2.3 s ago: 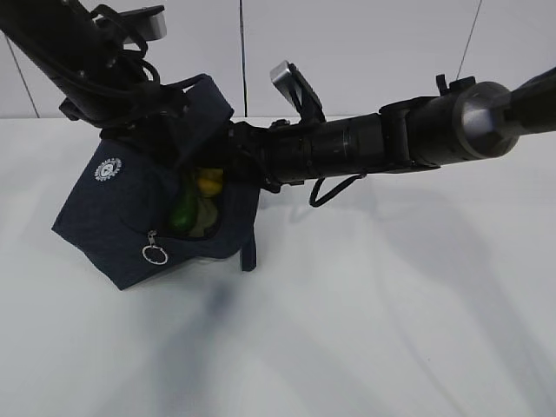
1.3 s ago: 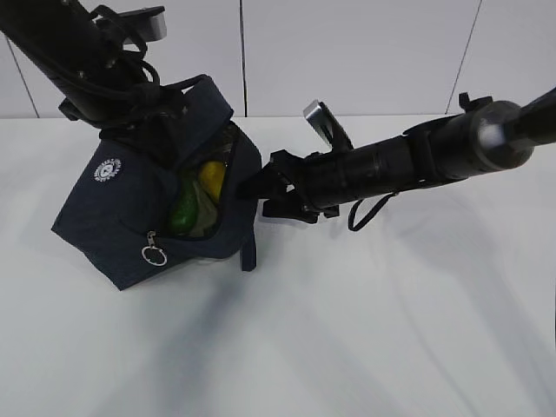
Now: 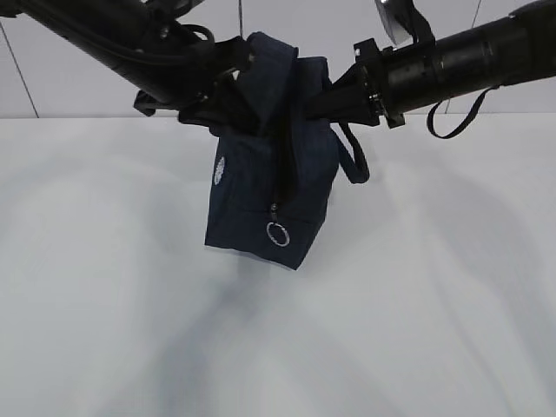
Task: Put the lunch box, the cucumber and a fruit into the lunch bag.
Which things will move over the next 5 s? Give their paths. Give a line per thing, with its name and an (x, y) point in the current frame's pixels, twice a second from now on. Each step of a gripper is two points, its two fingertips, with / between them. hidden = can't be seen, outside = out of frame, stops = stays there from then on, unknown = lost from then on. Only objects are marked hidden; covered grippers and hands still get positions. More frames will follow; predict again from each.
navy lunch bag: (274, 158) (301, 176) (296, 181) (292, 187) (287, 193) stops
robot's left gripper: (261, 130)/(261, 130) (303, 141)/(303, 141) (288, 153)/(293, 151) (269, 164)/(297, 155) (223, 88)/(254, 84) (165, 0)/outside outside outside outside outside outside
robot's right gripper: (293, 118)/(294, 119) (314, 134)/(314, 134) (313, 135)/(318, 138) (308, 121)/(318, 128) outside outside outside (532, 109)/(548, 106) (448, 200)/(468, 184) (377, 274)/(388, 242) (339, 303)/(345, 271)

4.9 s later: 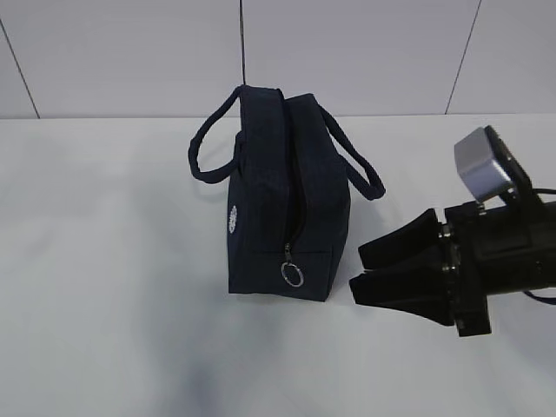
navy lunch bag: (287, 193) (287, 193) (287, 193) (287, 193) (287, 193) (287, 193) (284, 194) (281, 194) (280, 195) (277, 200) (271, 205)
robot's left gripper: outside outside outside outside outside outside/(5, 29) outside/(9, 32) stops
robot's right gripper: (345, 299)/(351, 267) (319, 313)/(328, 284) (288, 309)/(302, 281) (287, 306)/(303, 283) (285, 291)/(303, 272) (277, 305)/(298, 285) (266, 307)/(287, 293) (270, 293)/(276, 290) (260, 293)/(261, 293) (250, 303)/(251, 302) (248, 259)/(248, 258)

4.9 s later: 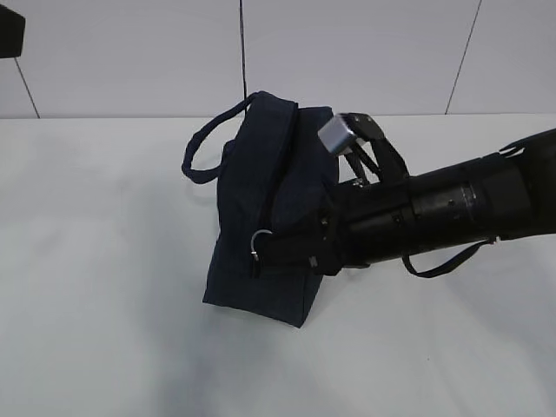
robot's left gripper: outside/(9, 32) outside/(8, 49) (12, 116)/(42, 128) (80, 130)/(112, 139) (141, 171)/(169, 183) (204, 209)/(231, 227) (221, 197)/(249, 214) (240, 201)/(257, 211) (248, 215)/(249, 215) (242, 226)/(242, 226) (234, 238)/(234, 238)
robot's right gripper: (248, 266)/(248, 266) (244, 209)/(245, 209) (255, 161)/(255, 160) (256, 160)/(257, 160) (262, 158)/(262, 158) (266, 156)/(267, 156) (267, 156)/(267, 155) (267, 155)/(268, 155) (266, 142)/(267, 142) (277, 113)/(277, 113) (284, 93)/(284, 93)

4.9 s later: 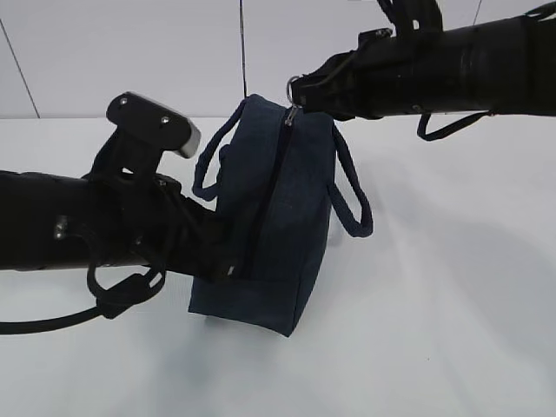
navy lunch bag: (268, 211) (259, 226) (252, 236) (245, 246) (243, 249) (243, 250) (242, 250) (242, 250) (242, 250) (229, 246) (211, 219)
robot's left gripper: (236, 235)/(236, 235) (222, 249)/(222, 250) (192, 270)/(192, 270) (190, 271)/(190, 271) (177, 258)/(206, 279) (128, 174)/(157, 192) (159, 79)/(188, 90) (204, 115)/(231, 123) (219, 151)/(245, 158) (230, 178)/(240, 182) (217, 155)/(217, 155)
robot's right gripper: (286, 97)/(286, 97) (287, 90)/(288, 89) (288, 113)/(289, 113) (282, 124)/(282, 124) (273, 121)/(273, 121) (270, 121)/(270, 121) (269, 121)/(269, 121) (267, 122)/(268, 121) (267, 122)/(267, 122) (267, 122)/(267, 122) (274, 119)/(274, 119)

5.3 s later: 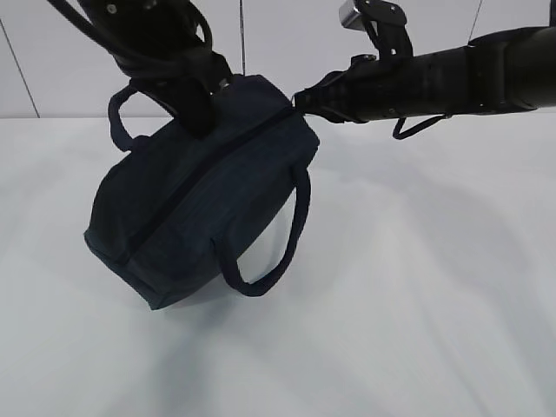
navy lunch bag: (204, 191) (208, 181) (207, 172) (283, 175) (321, 179) (303, 185) (292, 189) stops
robot's left gripper: (213, 131)/(213, 131) (210, 84)/(210, 84) (205, 81)/(206, 81) (248, 112)/(248, 112) (317, 103)/(317, 103) (275, 124)/(301, 112) (207, 8)/(245, 0) outside outside stops
robot's right gripper: (291, 110)/(291, 110) (290, 103)/(290, 103) (282, 47)/(294, 47) outside outside outside outside outside stops

